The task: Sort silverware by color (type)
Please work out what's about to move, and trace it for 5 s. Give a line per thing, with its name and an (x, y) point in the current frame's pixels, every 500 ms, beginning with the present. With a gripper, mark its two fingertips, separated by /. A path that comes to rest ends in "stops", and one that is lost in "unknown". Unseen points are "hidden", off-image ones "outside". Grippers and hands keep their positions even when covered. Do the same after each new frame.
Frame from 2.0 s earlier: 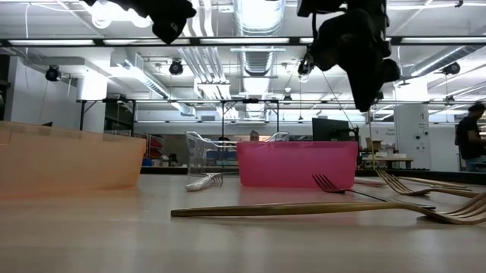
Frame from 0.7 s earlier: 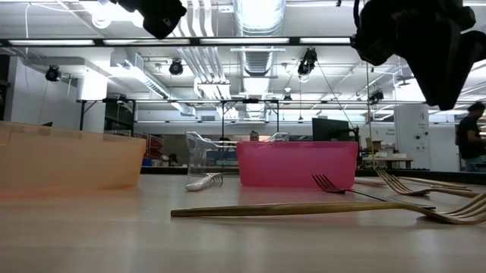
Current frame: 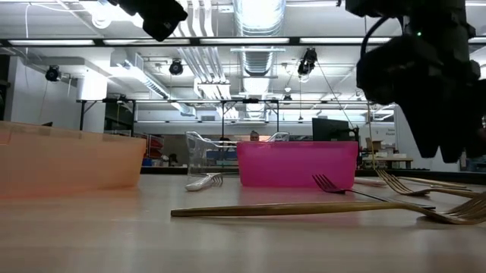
gold fork: (434, 190) (434, 190) (434, 190) (433, 190) (428, 140) (290, 65) (249, 47) (237, 40) (236, 40) (235, 39) (228, 36)
robot's left gripper: (185, 18)/(182, 14) (187, 18)/(184, 15) (188, 16)/(186, 13) (188, 16)/(186, 12) (191, 11)/(189, 7) (212, 13)/(210, 10) (226, 34)/(226, 32) (225, 45)/(226, 42) (234, 59)/(236, 55) (235, 60)/(235, 60) (236, 59)/(236, 59)
robot's right gripper: (432, 157)/(453, 161) (435, 188)/(454, 190) (447, 202)/(454, 202) (447, 201)/(448, 201) (402, 141)/(403, 141) (278, 54)/(279, 54) (247, 27)/(247, 27) (239, 20)/(239, 21) (236, 19)/(237, 19) (238, 20)/(238, 21) (235, 18)/(239, 23)

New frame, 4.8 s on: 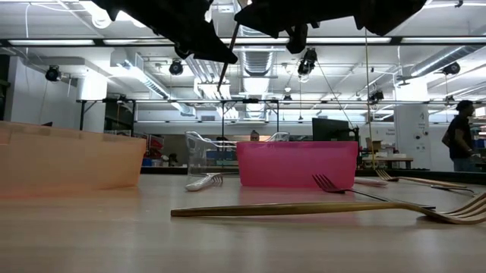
gold fork: (234, 39) (219, 31) (205, 24) (203, 22) (213, 27) (222, 29) (224, 29) (236, 45) (250, 67) stops
robot's left gripper: (235, 60)/(235, 60) (226, 56)/(226, 56) (209, 41)/(208, 40) (200, 40)/(199, 39) (216, 43)/(215, 42) (228, 48)/(228, 47) (229, 48)/(228, 45) (233, 62)/(231, 55) (235, 52)/(240, 49) (258, 52)/(263, 47) (263, 50)/(266, 47)
robot's right gripper: (237, 20)/(238, 21) (232, 19)/(241, 28) (231, 16)/(238, 26) outside outside outside outside outside (263, 29)/(264, 29) stops

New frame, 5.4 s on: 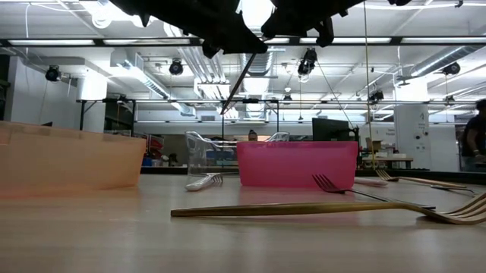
gold fork: (246, 69) (242, 71) (204, 81) (138, 74) (88, 66) (50, 58) (47, 65) (53, 87) (59, 96) (57, 105) (55, 117)
robot's left gripper: (264, 50)/(264, 50) (259, 57)/(259, 57) (221, 81)/(221, 81) (171, 81)/(171, 81) (121, 77)/(121, 77) (55, 72)/(55, 72) (47, 79)/(47, 79) (50, 98)/(50, 98) (63, 108)/(63, 108) (64, 122)/(64, 122) (63, 133)/(63, 133)
robot's right gripper: (262, 31)/(263, 31) (261, 25)/(268, 30) (268, 20)/(277, 25) (273, 41)/(281, 42) (277, 51)/(284, 50) (277, 52)/(284, 50) (282, 61)/(288, 58) (287, 67)/(292, 64) (292, 76)/(298, 72) stops

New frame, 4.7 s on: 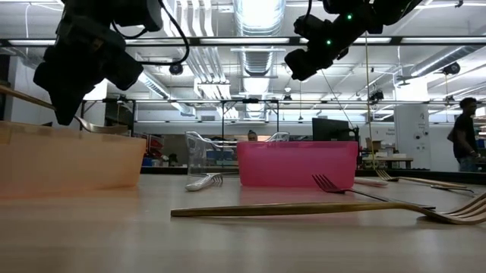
gold fork: (56, 108) (56, 118) (56, 120) (58, 124) (59, 131) (59, 138) (58, 146) hidden hidden hidden hidden
robot's left gripper: (65, 124)/(65, 124) (64, 133)/(64, 133) (66, 134)/(66, 134) (69, 140)/(69, 140) (71, 147)/(71, 147) (70, 151)/(70, 151) (68, 157)/(68, 157) (59, 163)/(59, 163) (63, 164)/(63, 164) (68, 164)/(69, 163) (70, 164)/(72, 163)

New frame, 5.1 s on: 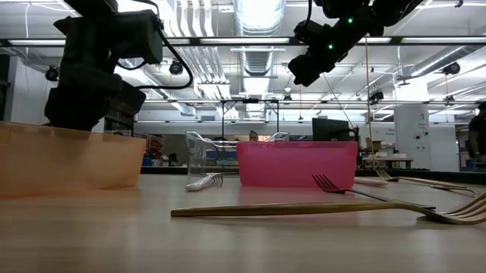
robot's left gripper: (71, 163)/(73, 162) (64, 138)/(62, 136) (77, 112)/(73, 110) (70, 123)/(69, 120) (67, 131)/(66, 128) (74, 152)/(73, 146) (62, 166)/(61, 163) (66, 142)/(65, 139) (49, 155)/(47, 154) (46, 159)/(43, 157) (41, 163)/(39, 162)
robot's right gripper: (295, 82)/(300, 78) (297, 85)/(302, 81) (294, 94)/(298, 90) (299, 108)/(302, 106) (293, 81)/(297, 79) (293, 75)/(297, 72) (293, 78)/(297, 76) stops

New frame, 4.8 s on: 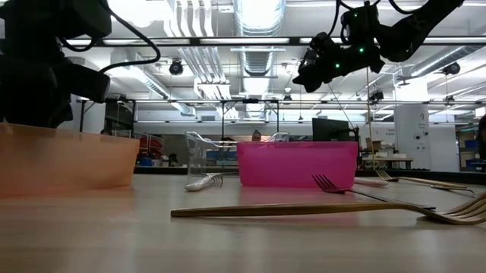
gold fork: hidden hidden hidden (58, 129) (69, 128) hidden hidden hidden hidden hidden hidden
orange plastic bin: (62, 160) (64, 160) (66, 160) (70, 159) stops
robot's left gripper: (42, 163)/(38, 162) (41, 162)/(40, 162) (62, 144)/(62, 144) (74, 131)/(74, 131) (98, 128)/(98, 128) (96, 131)/(96, 131) (92, 131)/(92, 131) (92, 132)/(92, 131) (102, 127)/(103, 126) (158, 84)/(158, 84) (197, 52)/(197, 53)
robot's right gripper: (293, 80)/(297, 77) (293, 81)/(297, 78) (293, 81)/(297, 78) (293, 81)/(297, 78) (293, 81)/(297, 78) (293, 81)/(297, 79) (293, 82)/(297, 79) (293, 82)/(297, 79) (293, 82)/(297, 79) (291, 72)/(296, 72) (294, 96)/(299, 99)

